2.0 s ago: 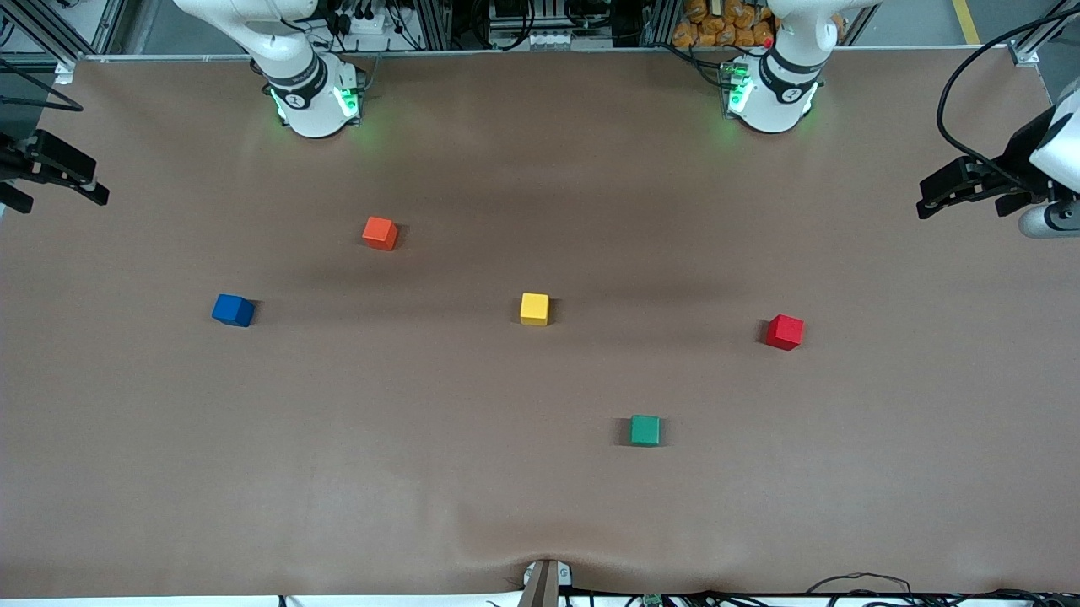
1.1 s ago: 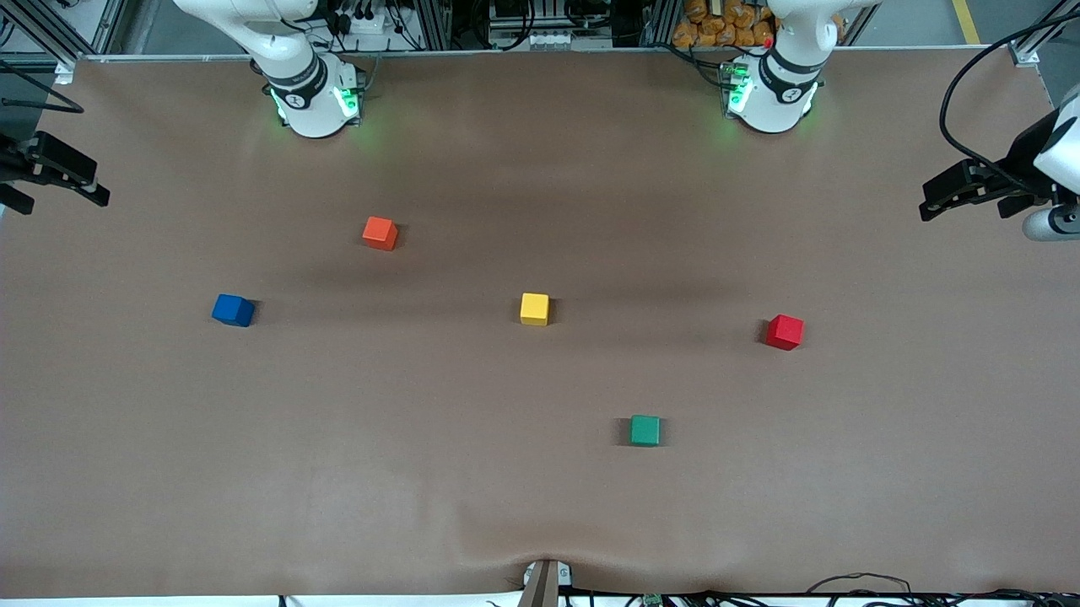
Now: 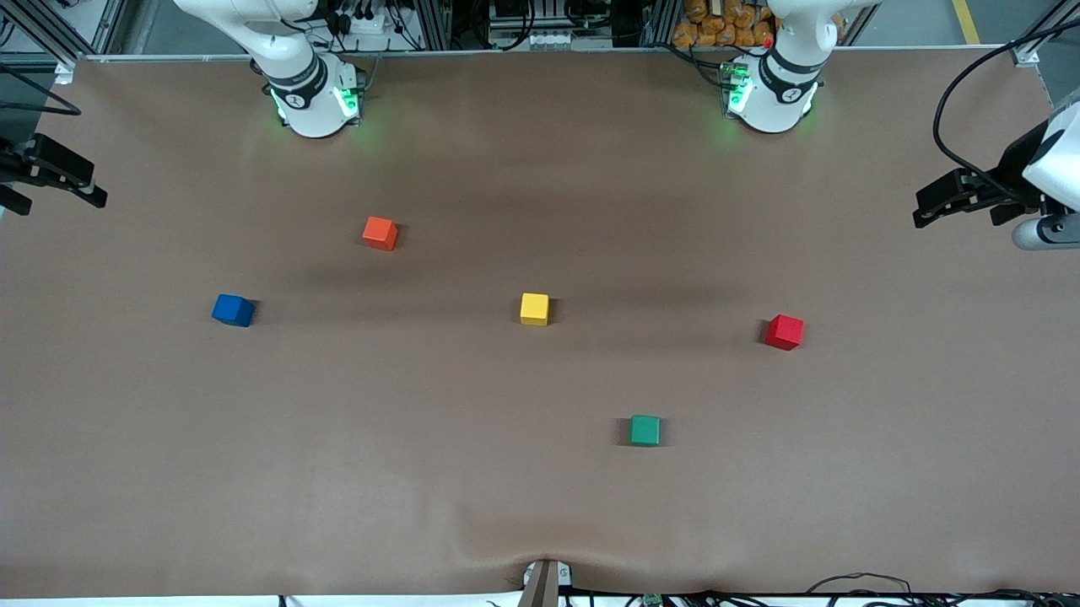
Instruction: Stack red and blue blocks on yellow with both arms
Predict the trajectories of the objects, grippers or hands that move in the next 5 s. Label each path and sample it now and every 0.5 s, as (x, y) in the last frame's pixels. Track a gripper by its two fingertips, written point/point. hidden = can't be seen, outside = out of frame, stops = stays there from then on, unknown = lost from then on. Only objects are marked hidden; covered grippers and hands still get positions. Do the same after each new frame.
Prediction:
robot's left gripper: (921, 225)/(993, 221) (918, 229)/(989, 225) (915, 232)/(985, 229) (910, 236)/(979, 233) (899, 248)/(967, 245) (885, 259)/(949, 256) (862, 279)/(922, 277) (845, 281)/(901, 278) (828, 289)/(881, 283) (807, 297)/(858, 293) (789, 310)/(837, 307)

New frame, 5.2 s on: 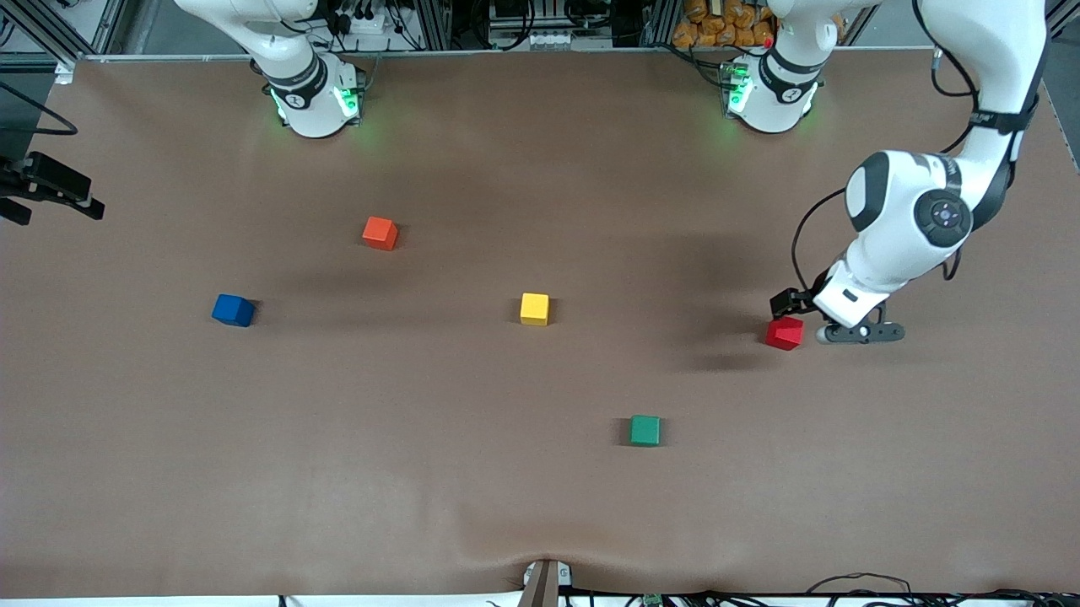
red block: (785, 332) (785, 332) (785, 332) (785, 332) (784, 332) (782, 332) (776, 335) (749, 338) (675, 333) (604, 320) (581, 313)
robot's left gripper: (778, 318)/(824, 317) (762, 327)/(807, 333) (759, 336)/(803, 342) (758, 349)/(801, 355) (765, 342)/(809, 350) (766, 334)/(802, 342) (770, 339)/(796, 344) (742, 343)/(769, 346) (667, 339)/(695, 337) (589, 320)/(618, 317) (552, 323)/(580, 320)

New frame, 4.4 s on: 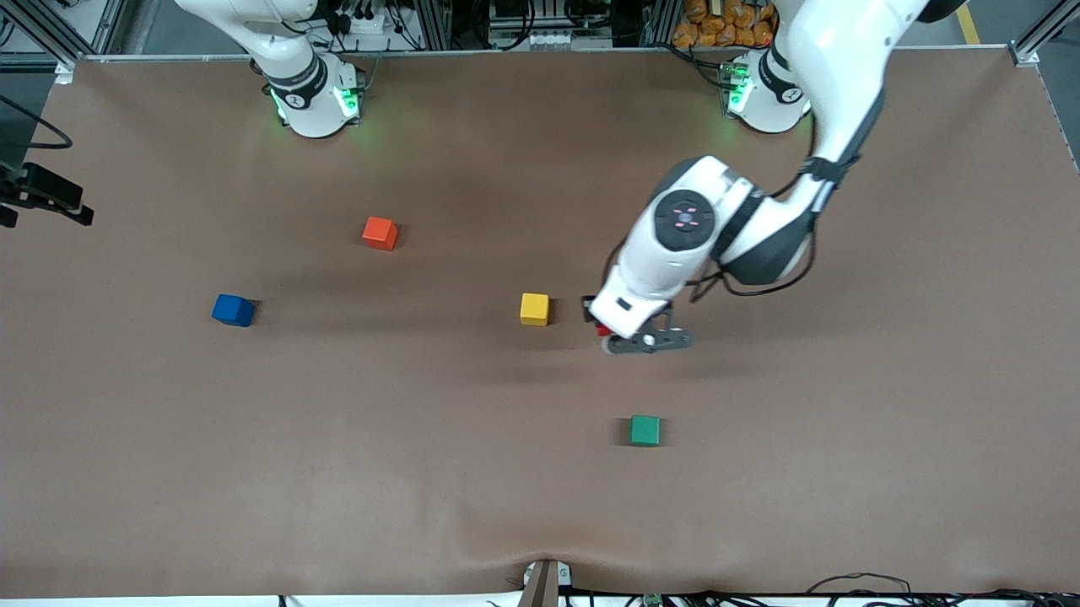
red block: (607, 320) (584, 314) (561, 308) (543, 301) (537, 298) stops
robot's left gripper: (599, 322)/(628, 320) (558, 325)/(586, 322) (536, 313)/(563, 310) (528, 303)/(555, 302) (528, 301)/(555, 302) (525, 298)/(551, 300) (522, 299)/(548, 300) (520, 300)/(546, 302) (507, 296)/(553, 298) (528, 272)/(582, 273) (676, 262)/(743, 255)
robot's right gripper: (18, 221)/(89, 219) (25, 226)/(94, 224) (37, 235)/(104, 233) (64, 259)/(126, 258) (70, 267)/(129, 267) (135, 293)/(182, 296) (171, 310)/(215, 313) (190, 310)/(231, 314) (199, 308)/(239, 312) (211, 304)/(249, 308) (222, 306)/(245, 308)

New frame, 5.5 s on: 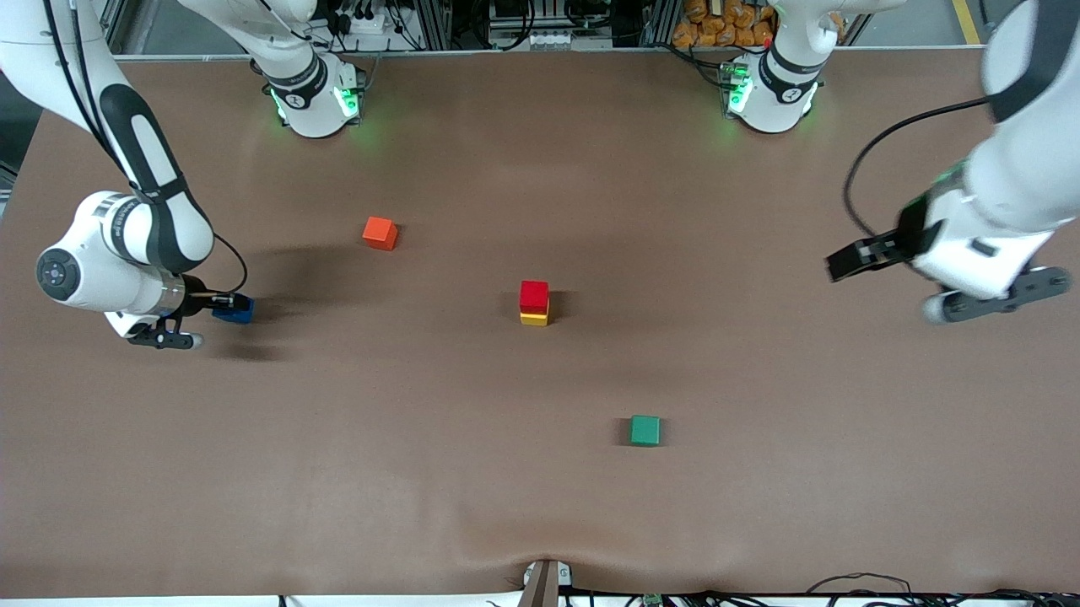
blue block: (233, 309) (234, 305) (242, 296) (291, 285) (394, 266) (445, 277) (493, 291) (524, 298) (534, 296) stops
robot's left gripper: (837, 275)/(902, 257) (902, 235)/(972, 219) (905, 222)/(975, 209) (911, 198)/(982, 184) (930, 198)/(1001, 184) (930, 195)/(1002, 181) (909, 192)/(982, 185) (904, 197)/(977, 192) (900, 200)/(972, 196) (897, 203)/(968, 199) (887, 202)/(957, 200)
robot's right gripper: (220, 303)/(243, 305) (227, 302)/(252, 301) (223, 292)/(251, 288) (277, 281)/(308, 278) (382, 258)/(414, 255) (470, 273)/(500, 273) (499, 291)/(529, 292) (506, 293)/(535, 295) (523, 289)/(550, 290) stops

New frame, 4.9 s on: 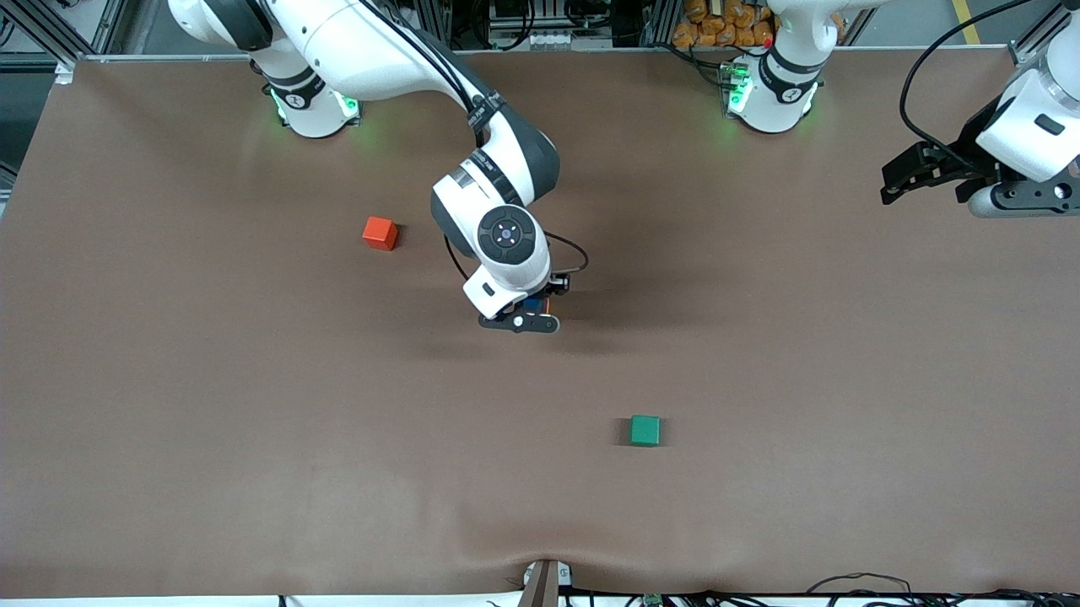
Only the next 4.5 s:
robot's left gripper: (888, 202)/(958, 199) (887, 205)/(957, 203) (891, 209)/(960, 207) (889, 217)/(957, 214) (890, 219)/(958, 217) (890, 220)/(958, 217) (893, 221)/(961, 218) (909, 223)/(978, 220) (912, 225)/(981, 221) unknown
robot's right gripper: (518, 290)/(545, 292) (505, 291)/(552, 295) (442, 293)/(494, 304) (305, 279)/(362, 295) (135, 271)/(198, 288) (55, 243)/(119, 258) (95, 203)/(161, 213) (37, 192)/(107, 203) (31, 199)/(104, 205) unknown

